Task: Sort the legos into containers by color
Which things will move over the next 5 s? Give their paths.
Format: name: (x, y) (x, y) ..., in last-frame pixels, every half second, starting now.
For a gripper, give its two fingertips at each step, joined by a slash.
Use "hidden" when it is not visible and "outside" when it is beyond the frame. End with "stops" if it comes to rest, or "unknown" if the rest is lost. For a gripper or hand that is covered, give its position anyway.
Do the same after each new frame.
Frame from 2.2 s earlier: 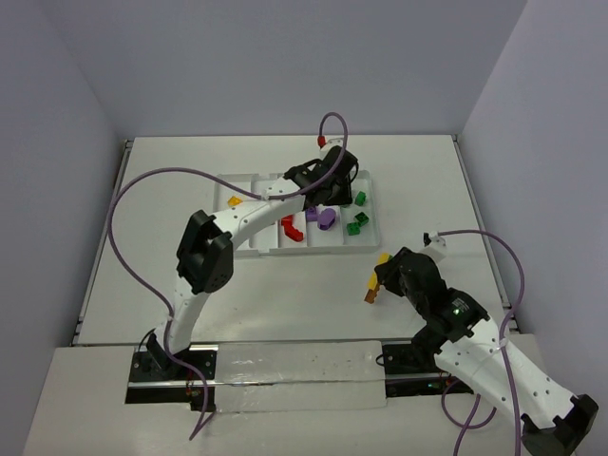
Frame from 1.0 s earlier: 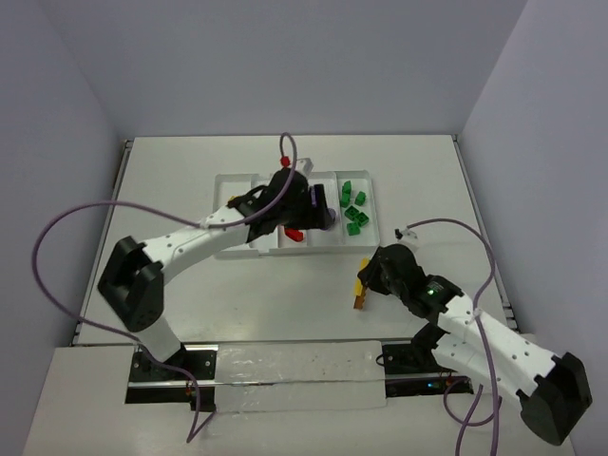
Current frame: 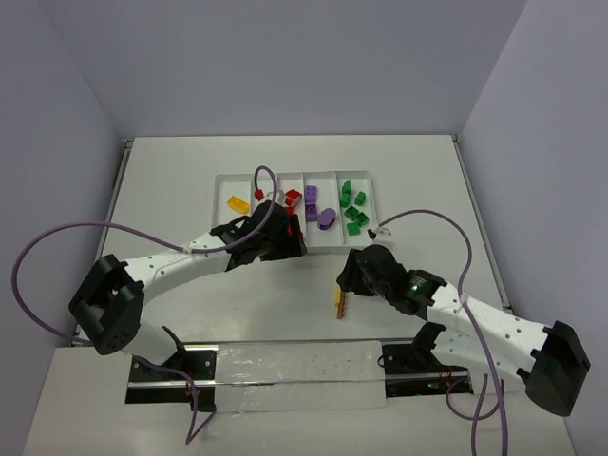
long yellow plate: (339, 290) (341, 287) (340, 287) (337, 285) (333, 281) (332, 278) (333, 276) (327, 276) (319, 273) (277, 262) (234, 250)
brown plate: (341, 306) hidden (343, 308) (341, 305) (337, 302) (337, 300) (337, 298) (338, 294) (344, 292) (308, 259) (269, 224)
long green plate: hidden hidden (344, 278) (342, 276) (337, 272) (336, 269) (338, 267) (333, 267) (324, 264) (280, 253) (235, 240)
robot's left gripper: (283, 253)/(306, 249) (284, 254)/(306, 251) (287, 252)/(309, 249) (288, 259)/(313, 254) (319, 277)/(338, 273) (329, 277)/(341, 274) (333, 277)/(340, 275) (328, 278)/(334, 276) (319, 276)/(326, 274) (257, 240)/(264, 237) (232, 252)/(240, 248)
robot's right gripper: (338, 279)/(354, 282) (334, 311)/(347, 311) (342, 312)/(347, 312) (342, 311)/(346, 311) (336, 305)/(341, 305) (336, 303)/(341, 303) (337, 302)/(341, 302) (336, 301)/(340, 301) (343, 299)/(347, 300) (312, 268)/(317, 268) (270, 235)/(275, 234)

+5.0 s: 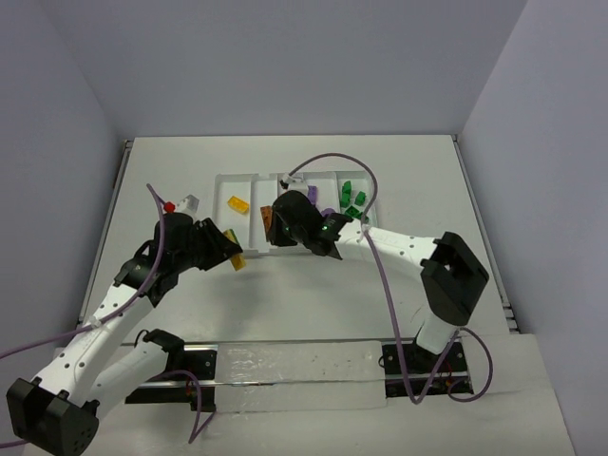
long yellow plate: (234, 250) (232, 253) (235, 254) (256, 252) (268, 251) stops
long green plate: (235, 240) (233, 243) (237, 245) (260, 243) (273, 242) (274, 246) stops
robot's left gripper: (232, 252)/(240, 248) (230, 255)/(238, 251) (230, 257)/(239, 253) (258, 253)/(264, 251) (270, 252)/(273, 252) stops
robot's right gripper: (270, 235)/(275, 234) (257, 226)/(266, 226) (258, 222)/(275, 221) (294, 233)/(311, 230) (285, 247)/(295, 239) (275, 245)/(282, 239) (271, 240)/(273, 236) (270, 240)/(272, 236) (269, 241)/(271, 238) (270, 241)/(270, 239) (278, 240)/(279, 239)

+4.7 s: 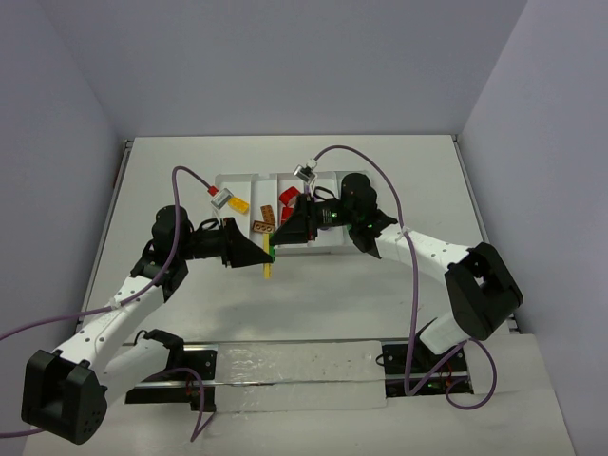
robot's right gripper: (270, 241)/(270, 239) (283, 241)/(284, 240) (285, 241)/(286, 240) (284, 238)/(286, 238) (284, 233)/(285, 233) (280, 235)/(281, 234) stops

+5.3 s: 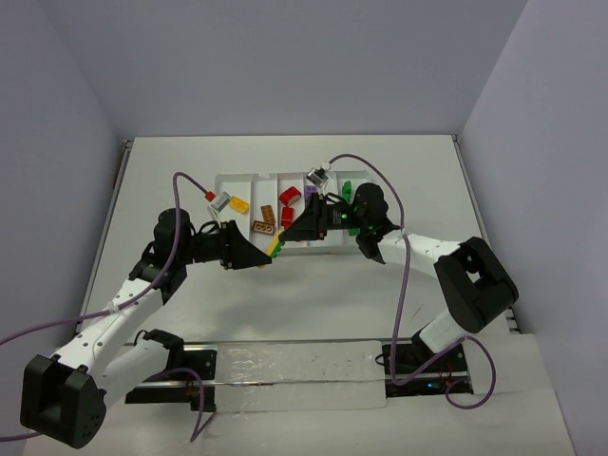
long yellow plate: (272, 247) (273, 244) (272, 243) (270, 244) (270, 242) (271, 240) (271, 240) (263, 231) (254, 221) (235, 215) (221, 218)
long green plate: (278, 246) (277, 246) (277, 246) (276, 245) (277, 243) (277, 241) (276, 242) (284, 239) (292, 236) (357, 215) (362, 220)
robot's left gripper: (266, 258)/(271, 258) (266, 261)/(270, 261) (266, 262)/(269, 262) (264, 261)/(268, 261) (265, 258)/(268, 258) (265, 258)/(268, 258) (265, 258)/(268, 258) (261, 255)/(264, 255) (248, 238)/(252, 237) (232, 232)/(239, 228) (223, 231)/(231, 226)
robot's right gripper: (280, 236)/(280, 236) (278, 236)/(279, 236) (278, 235)/(278, 236) (279, 234)/(280, 235) (277, 239)/(277, 240) (274, 241)/(273, 242) (273, 239)/(272, 239) (274, 240)/(274, 240) (285, 241)/(289, 241) (350, 206)/(361, 210) (359, 215)/(370, 217)

